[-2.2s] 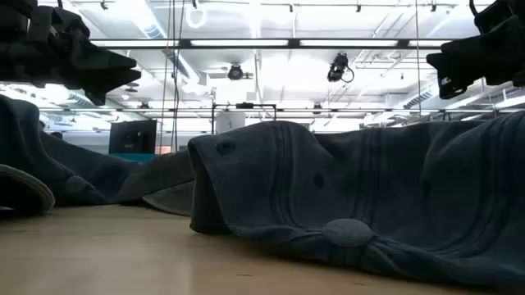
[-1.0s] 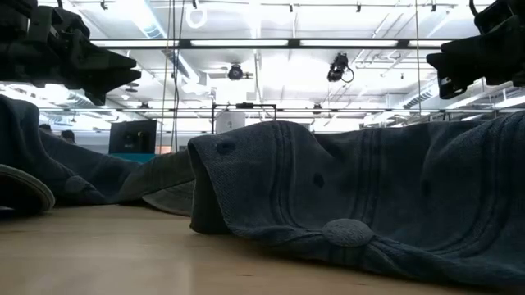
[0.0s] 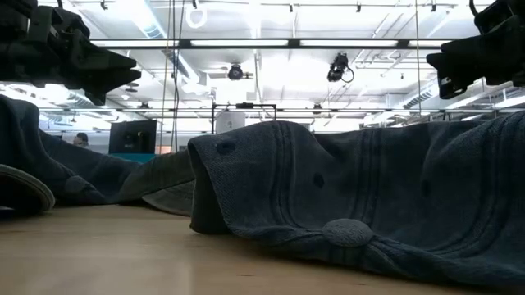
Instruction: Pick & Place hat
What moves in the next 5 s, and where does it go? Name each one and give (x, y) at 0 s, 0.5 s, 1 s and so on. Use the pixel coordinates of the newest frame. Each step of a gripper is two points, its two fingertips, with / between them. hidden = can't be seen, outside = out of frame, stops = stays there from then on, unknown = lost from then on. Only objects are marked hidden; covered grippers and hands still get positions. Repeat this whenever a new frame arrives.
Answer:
robot's left gripper: (140, 74)/(134, 64) (138, 47)/(133, 35) (140, 53)/(137, 42) (139, 49)/(137, 37) (132, 23)/(131, 18) (126, 4)/outside outside (157, 19)/(155, 5) (92, 115)/(98, 107) (46, 141)/(49, 140) (51, 142)/(54, 140)
robot's right gripper: (443, 47)/(429, 57) (443, 47)/(429, 57) (443, 48)/(429, 57) (442, 48)/(428, 57) (440, 49)/(427, 57) (439, 28)/(426, 35) (441, 48)/(427, 59) (428, 53)/(418, 63) stops

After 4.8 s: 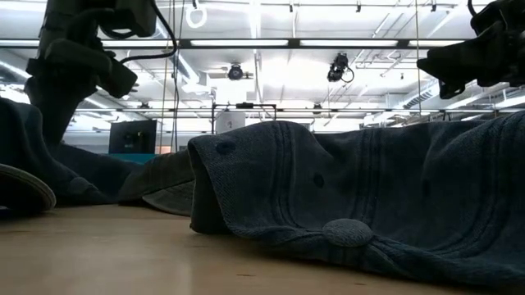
blue denim cap: (64, 162) (59, 161) (104, 120) (135, 109) (137, 155) (141, 156) (130, 153) (123, 153) (136, 166) (136, 169) (136, 170)
robot's left gripper: (51, 142)/(55, 140) (32, 155)/(33, 155) (114, 93)/(114, 93) (155, 93)/(155, 93) (151, 140)/(151, 140) (153, 137)/(153, 137) (141, 132)/(141, 132) (150, 145)/(150, 145) (168, 151)/(166, 152) (173, 138)/(169, 145) (195, 59)/(198, 61)
robot's right gripper: (428, 54)/(418, 62) (428, 54)/(418, 62) (428, 54)/(418, 62) (428, 54)/(418, 62) (428, 54)/(418, 62) (428, 54)/(418, 62) (428, 54)/(418, 63) (428, 54)/(418, 63) (427, 55)/(417, 63) (420, 39)/(413, 46) outside

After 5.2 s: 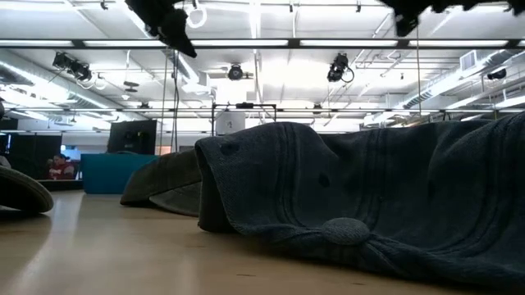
blue denim cap: (374, 197) (376, 197) (377, 197) (379, 194) (393, 191) (397, 144) (227, 70) (168, 90) (201, 89) (213, 89) (210, 89)
robot's left gripper: (191, 55)/(195, 56) (185, 62)/(187, 63) (181, 66)/(183, 67) (181, 66)/(183, 67) (181, 66)/(183, 67) (181, 63)/(184, 65) (156, 28)/(161, 29) (159, 10)/(161, 7) (172, 36)/(173, 30) (202, 66)/(205, 64) (210, 58)/(213, 56)
robot's right gripper: outside (360, 70)/(347, 90) (357, 160)/(345, 166) (353, 106)/(339, 118) (377, 152)/(357, 159) (365, 80)/(361, 81) (232, 51)/(232, 51) (173, 80)/(174, 79) (217, 69)/(217, 68) (221, 66)/(221, 66) (226, 77)/(226, 77)

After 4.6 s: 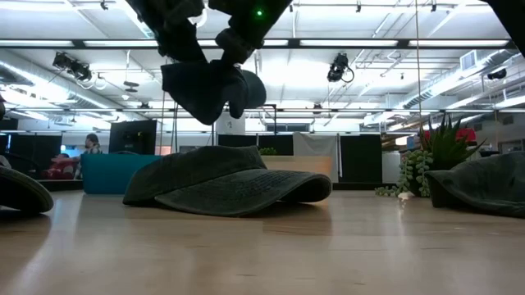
blue denim cap: (212, 89) (210, 89) (207, 88) (206, 89) (191, 104) (164, 129) (142, 151) (141, 157) stops
robot's left gripper: (205, 69)/(208, 67) (212, 56)/(215, 53) (210, 64)/(212, 62) (207, 74)/(209, 72) (197, 84)/(197, 84) (156, 111)/(156, 111) (141, 143)/(141, 143) (143, 142)/(147, 144) (166, 116)/(170, 118) (171, 114)/(173, 116) (173, 113)/(176, 115)
robot's right gripper: (219, 65)/(220, 64) (224, 75)/(225, 75) (215, 63)/(215, 63) (213, 61)/(213, 61) (214, 69)/(215, 68) (232, 89)/(236, 87) (260, 88)/(262, 84) (266, 93)/(265, 93) (294, 83)/(293, 91) (431, 84)/(422, 89) outside

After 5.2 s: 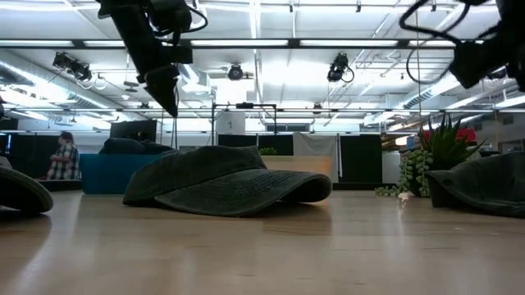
dark grey cap: (497, 185) (485, 183) (444, 143) (324, 40) (295, 76) (276, 129) (276, 146) (277, 162) (277, 171) stops
robot's left gripper: (174, 113)/(176, 115) (178, 111)/(181, 112) (179, 111)/(182, 112) (183, 108)/(185, 110) (194, 101)/(197, 102) (194, 101)/(197, 102) (194, 101)/(197, 103) (194, 101)/(197, 103) (193, 101)/(197, 103) (195, 104)/(193, 103) (193, 92)/(185, 90)
robot's right gripper: outside outside (490, 101)/(490, 102) (333, 23)/(333, 23) (300, 55)/(300, 55) (277, 115)/(277, 115) (279, 140)/(279, 140) (278, 149)/(278, 145) (277, 130)/(276, 122) (275, 121)/(275, 118) (261, 104)/(270, 111)

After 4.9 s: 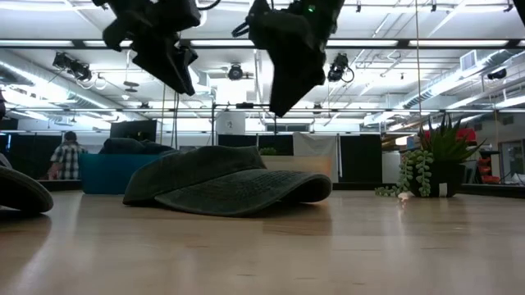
dark grey cap: (226, 181) (226, 181) (226, 181) (237, 177) (264, 166) (290, 111) (290, 91) (282, 129) (280, 152) (267, 147) (273, 154)
robot's right gripper: (272, 111)/(277, 115) (252, 121)/(265, 128) (252, 143)/(265, 148) (246, 146)/(260, 151) (259, 173)/(261, 173) (286, 72)/(286, 72) (284, 76)/(284, 76) (272, 103)/(272, 103) (260, 138)/(259, 138) (248, 130)/(248, 130) (261, 137)/(258, 135)

